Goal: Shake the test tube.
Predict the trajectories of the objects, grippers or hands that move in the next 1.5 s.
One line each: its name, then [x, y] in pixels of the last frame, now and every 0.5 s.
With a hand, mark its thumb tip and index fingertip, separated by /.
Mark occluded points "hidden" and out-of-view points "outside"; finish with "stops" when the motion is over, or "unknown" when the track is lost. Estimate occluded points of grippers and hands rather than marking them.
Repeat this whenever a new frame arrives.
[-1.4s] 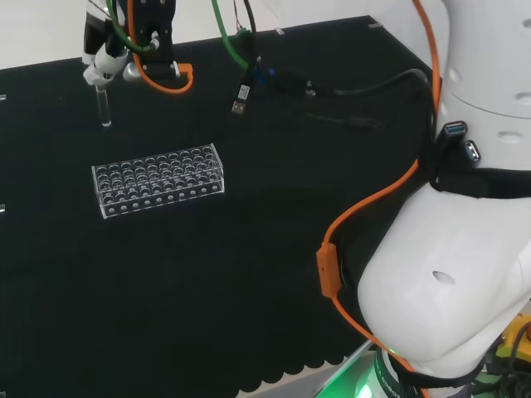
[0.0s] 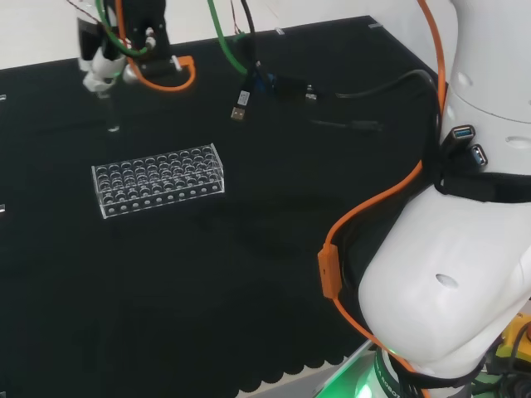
clear test tube: [108, 106] [145, 91] [98, 94] [139, 92]
five-fingered robot hand: [96, 85]/[99, 75] [134, 70]/[136, 61] [90, 71]/[94, 62] [130, 71]/[134, 62]

